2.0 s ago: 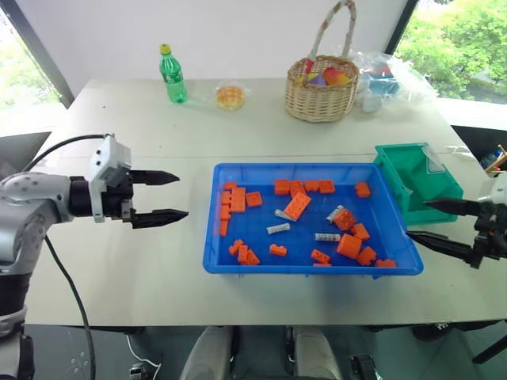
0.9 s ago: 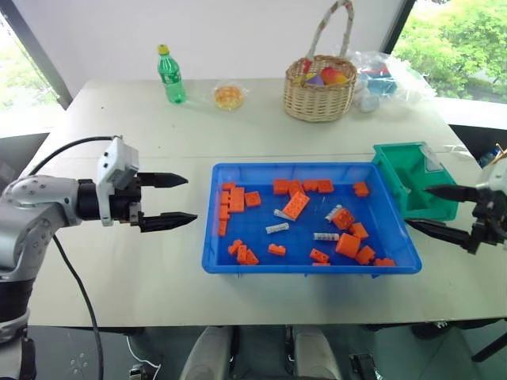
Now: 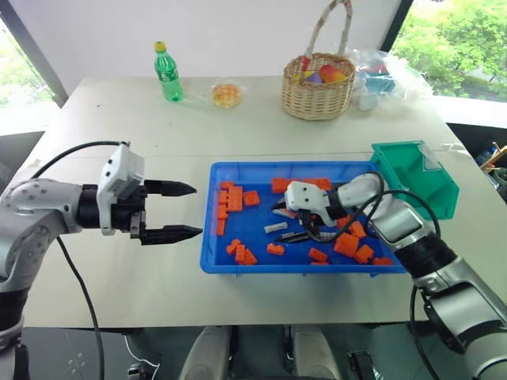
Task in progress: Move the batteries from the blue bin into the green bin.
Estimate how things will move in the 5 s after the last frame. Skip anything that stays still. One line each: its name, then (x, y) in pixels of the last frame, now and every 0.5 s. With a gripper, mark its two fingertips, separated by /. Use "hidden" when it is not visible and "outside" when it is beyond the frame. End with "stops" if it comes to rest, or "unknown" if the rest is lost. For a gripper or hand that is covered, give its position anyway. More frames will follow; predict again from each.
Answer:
white battery: (276, 227) (276, 227) (327, 205) (378, 183) (412, 175) (397, 196) hidden (402, 199) (407, 203) (398, 196) hidden
white battery: (283, 214) (283, 214) (281, 213) (279, 213) (278, 213) (276, 213) (282, 214) (279, 218) (326, 158) (412, 167) (411, 189)
long orange brick: (294, 205) hidden hidden hidden (300, 205) (299, 205) (303, 207) (309, 211) (311, 212) (306, 211) (306, 211)
left gripper: (197, 191)/(204, 230) (196, 182)/(204, 222) (204, 181)/(211, 220) (212, 180)/(218, 219) (216, 179)/(223, 218) (216, 177)/(223, 215) (216, 179)/(222, 218) (215, 177)/(221, 217) (218, 177)/(223, 217) (222, 173)/(228, 212) (224, 173)/(229, 213)
right gripper: (271, 208)/(274, 241) (266, 213)/(271, 243) (322, 196)/(322, 217) (377, 179)/(373, 190) (406, 162)/(396, 170) (356, 128)/(339, 146) (285, 193)/(272, 211) (282, 214)/(271, 230) (319, 157)/(311, 162) (415, 165)/(408, 172) (392, 168)/(374, 182)

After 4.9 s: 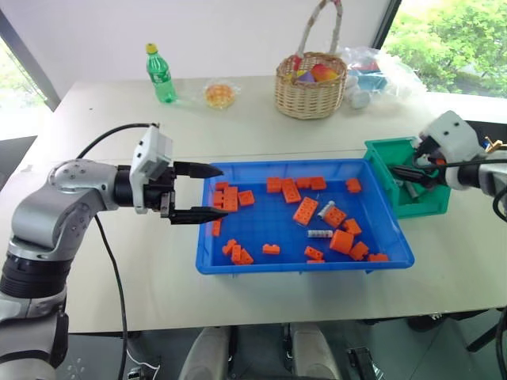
white battery: (320, 234) (321, 234) (321, 234) (322, 230) (322, 230) (323, 228) (322, 228) (370, 183) (414, 179) hidden hidden
small orange brick: (314, 253) (314, 253) (314, 256) (311, 237) (311, 237) (312, 237) (312, 237) (314, 238) (314, 237) stops
square orange brick: (334, 217) (336, 217) hidden hidden (335, 217) (340, 221) hidden (356, 230) (353, 227) stops
large orange block: (341, 242) (343, 243) (343, 243) (343, 243) (343, 243) (346, 246) (352, 247) (358, 248) (356, 247) stops
square orange brick: (352, 227) (353, 228) (353, 228) (353, 228) (353, 228) hidden (365, 239) (370, 240) (370, 238) stops
left gripper: (224, 173)/(229, 213) (223, 173)/(229, 213) (223, 170)/(229, 210) (223, 167)/(229, 207) (225, 164)/(232, 204) (226, 164)/(232, 203) (228, 160)/(234, 200) (228, 162)/(233, 202) (227, 164)/(234, 203) (229, 163)/(235, 201) (225, 164)/(233, 204)
right gripper: (409, 158)/(388, 169) (324, 204)/(318, 234) (312, 223)/(310, 252) (317, 215)/(311, 221) (320, 211)/(314, 228) (322, 215)/(320, 234) (325, 223)/(322, 232) (366, 179)/(359, 186) (419, 177)/(410, 184) (365, 154)/(360, 178) (332, 182)/(338, 208)

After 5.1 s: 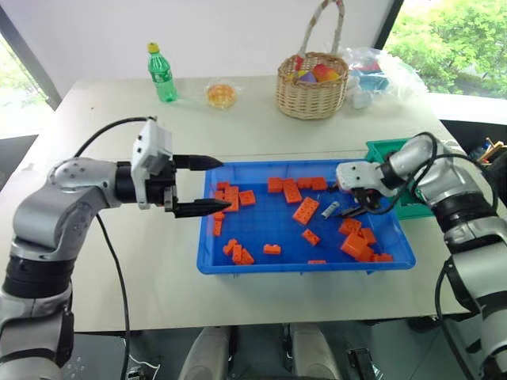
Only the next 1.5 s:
white battery: (330, 209) (328, 209) (401, 172) (413, 194)
left gripper: (223, 164)/(232, 204) (223, 162)/(231, 203) (229, 165)/(237, 204) (234, 164)/(241, 203)
right gripper: (326, 190)/(335, 215) (326, 204)/(326, 212) (404, 171)/(398, 177) (433, 161)/(413, 178)

